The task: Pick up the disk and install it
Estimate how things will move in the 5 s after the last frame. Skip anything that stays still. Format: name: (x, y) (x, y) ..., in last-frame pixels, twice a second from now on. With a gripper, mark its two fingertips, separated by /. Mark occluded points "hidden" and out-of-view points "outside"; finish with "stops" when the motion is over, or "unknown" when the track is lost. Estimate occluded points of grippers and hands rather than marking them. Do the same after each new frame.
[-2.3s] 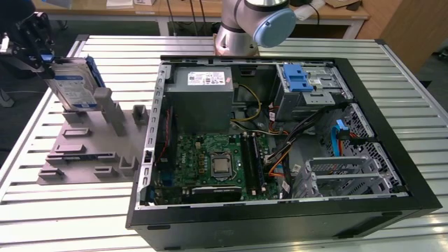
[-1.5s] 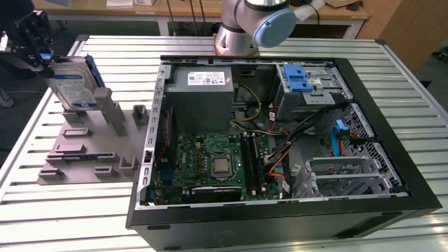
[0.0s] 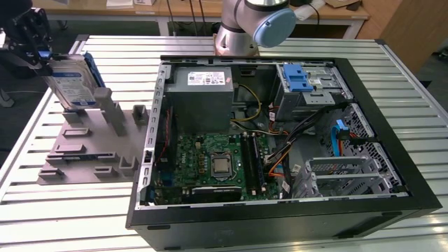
hard disk in blue caddy: (74, 82) (74, 81) (74, 80) (74, 79) (73, 78) (72, 78) (72, 77) (71, 76) (71, 75) stops
gripper: (53, 68)/(48, 76) (53, 67)/(48, 76) (52, 66)/(47, 75) (52, 65)/(47, 74) (51, 65)/(46, 73) (51, 64)/(45, 72) (50, 63)/(45, 71) (49, 62)/(44, 70) (48, 60)/(43, 69) (47, 58)/(42, 67) (46, 57)/(41, 66)

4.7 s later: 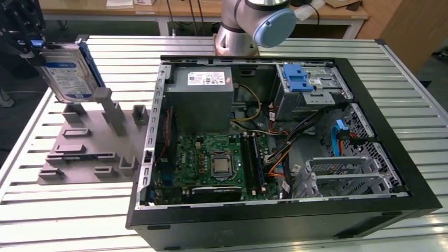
hard disk in blue caddy: (70, 74) (70, 72) (69, 71) (68, 70) (68, 69) (67, 67) (67, 66) (66, 65) (65, 64) stops
gripper: (47, 58)/(41, 66) (46, 56)/(41, 65) (45, 55)/(40, 64) (45, 54)/(39, 63) (44, 53)/(38, 61) (43, 52)/(37, 60) (42, 50)/(36, 59) (41, 49)/(35, 57) (40, 47)/(34, 56) (39, 46)/(33, 55) (38, 44)/(32, 52)

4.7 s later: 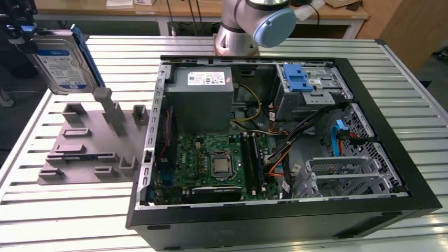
hard disk in blue caddy: (64, 62) (63, 60) (63, 59) (62, 58) (61, 56) (61, 55) (60, 54) (59, 53) (58, 52) stops
gripper: (39, 45)/(33, 54) (38, 43)/(31, 52) (37, 42)/(31, 50) (36, 41)/(30, 49) (35, 39)/(29, 48) (34, 38)/(28, 47) (34, 37)/(27, 45) (33, 36)/(26, 44) (32, 34)/(25, 43) (31, 33)/(24, 41) (30, 31)/(23, 39)

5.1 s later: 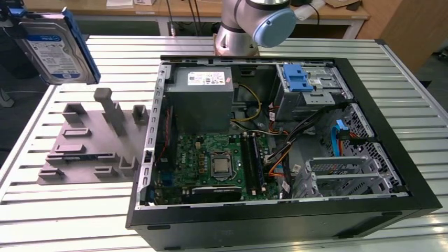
hard disk in blue caddy: (57, 49) (56, 48) (55, 47) (55, 46) (54, 44) (53, 42) (52, 41) (51, 39) (50, 37) stops
gripper: (30, 31)/(23, 39) (29, 29)/(22, 38) (28, 28)/(21, 36) (27, 27)/(20, 35) (26, 25)/(19, 34) (25, 24)/(18, 32) (24, 22)/(17, 30) (23, 20)/(15, 28) (22, 18)/(14, 26) stops

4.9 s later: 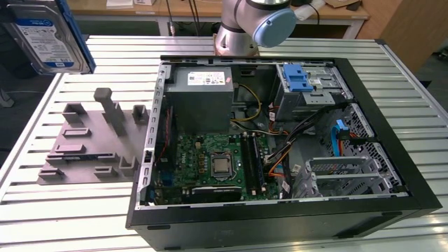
hard disk in blue caddy: (49, 35) (48, 33) (47, 31) (46, 29) (44, 25) (42, 21) (40, 19) (39, 16) (37, 12) (35, 8) (33, 5)
gripper: (20, 15)/(12, 23) (19, 14)/(11, 22) (18, 12)/(10, 20) (15, 8)/(7, 16) (13, 4)/(4, 12) outside/(1, 7) outside outside outside outside outside

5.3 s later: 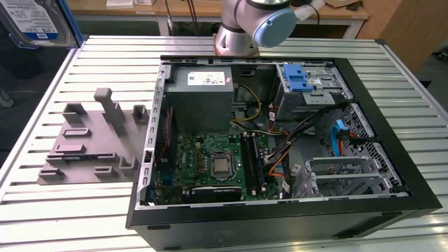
hard disk in blue caddy: (32, 3) (31, 1) (31, 1) (31, 1) (33, 1) (34, 1) (36, 1) (37, 1) (39, 1) stops

